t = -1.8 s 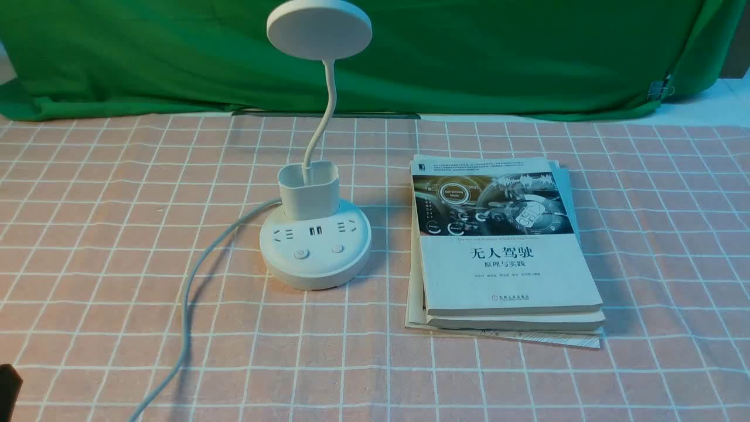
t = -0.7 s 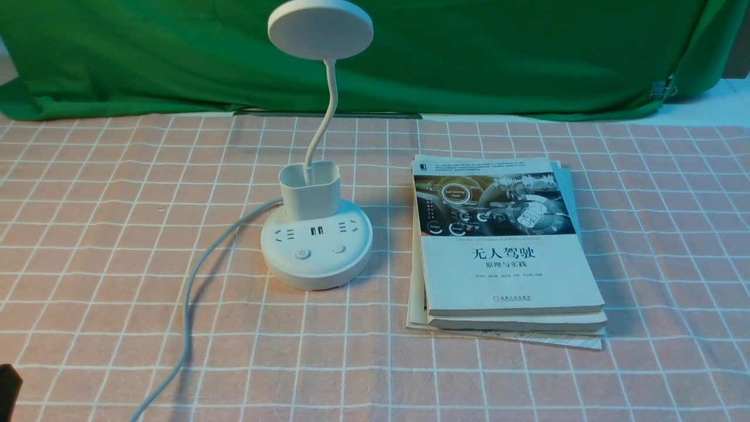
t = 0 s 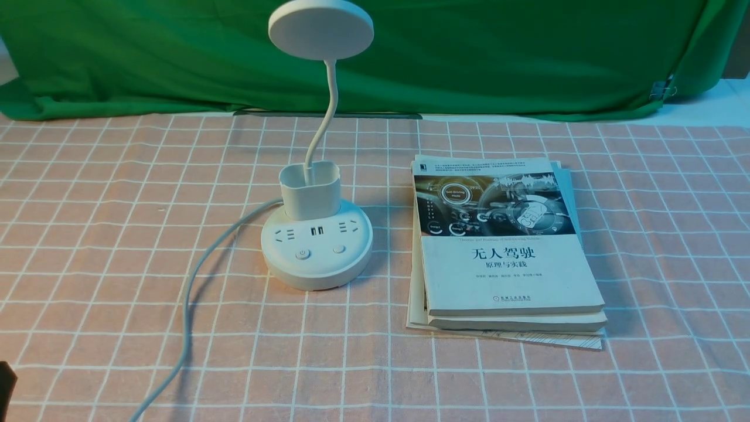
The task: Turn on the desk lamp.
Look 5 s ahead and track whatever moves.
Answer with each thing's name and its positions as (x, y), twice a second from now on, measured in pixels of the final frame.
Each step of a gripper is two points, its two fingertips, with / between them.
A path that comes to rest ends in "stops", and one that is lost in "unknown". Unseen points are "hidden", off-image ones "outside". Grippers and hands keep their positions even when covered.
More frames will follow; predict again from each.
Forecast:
robot's left gripper: outside/(1, 375) outside outside (102, 214)/(105, 215) (320, 254)/(322, 255) (341, 231)/(342, 231) (344, 240)/(346, 241) (346, 236)/(347, 236) stops

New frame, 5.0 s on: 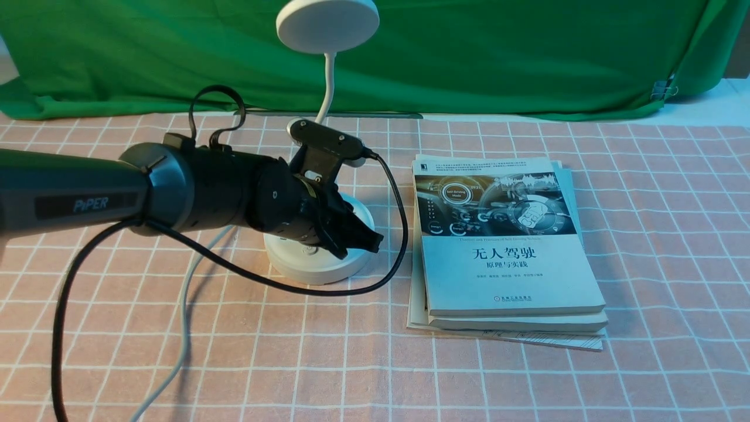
robot's left gripper: (349, 232)/(350, 233) (346, 234)/(348, 235) (344, 237)/(346, 238) (344, 239)/(346, 240) (306, 237)/(308, 238) (200, 286)/(202, 287) (107, 267)/(109, 268) (42, 174)/(45, 175) outside outside outside

